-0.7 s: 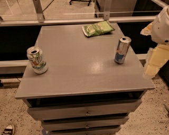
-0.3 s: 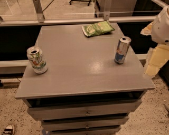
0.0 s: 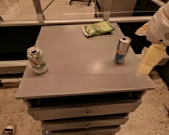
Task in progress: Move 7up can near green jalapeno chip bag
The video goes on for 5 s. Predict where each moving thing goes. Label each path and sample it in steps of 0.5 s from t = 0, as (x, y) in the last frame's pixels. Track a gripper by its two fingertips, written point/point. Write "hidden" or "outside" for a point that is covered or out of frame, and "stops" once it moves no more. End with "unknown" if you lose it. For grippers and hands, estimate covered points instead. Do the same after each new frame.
white and green 7up can: (37, 60) (37, 60) (37, 60) (37, 60) (37, 60) (37, 60) (37, 60) (37, 60) (37, 60) (41, 56) (53, 44)
robot gripper with yellow fingers: (140, 76)/(139, 65) (102, 69)/(102, 59) (87, 65)/(88, 56) (84, 64)/(86, 55) (75, 67)/(77, 57) (55, 72)/(58, 61) (39, 72)/(43, 61) (28, 71)/(33, 60) (27, 68)/(31, 59) (32, 59)/(35, 53) (44, 45)/(48, 40)

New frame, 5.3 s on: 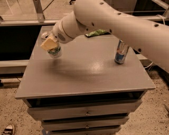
white and green 7up can: (51, 45) (59, 42) (77, 36) (87, 33) (98, 31) (100, 30) (103, 30) (106, 30) (108, 32) stops
robot gripper with yellow fingers: (42, 47)/(45, 42) (50, 44)/(53, 39) (68, 37)/(71, 32) (80, 34)/(82, 30) (91, 31)/(93, 27) (94, 29)/(95, 26) (96, 29)/(97, 25) (97, 31)/(99, 26) (95, 36)/(98, 26) (102, 31)/(105, 23) (114, 26)/(116, 18)

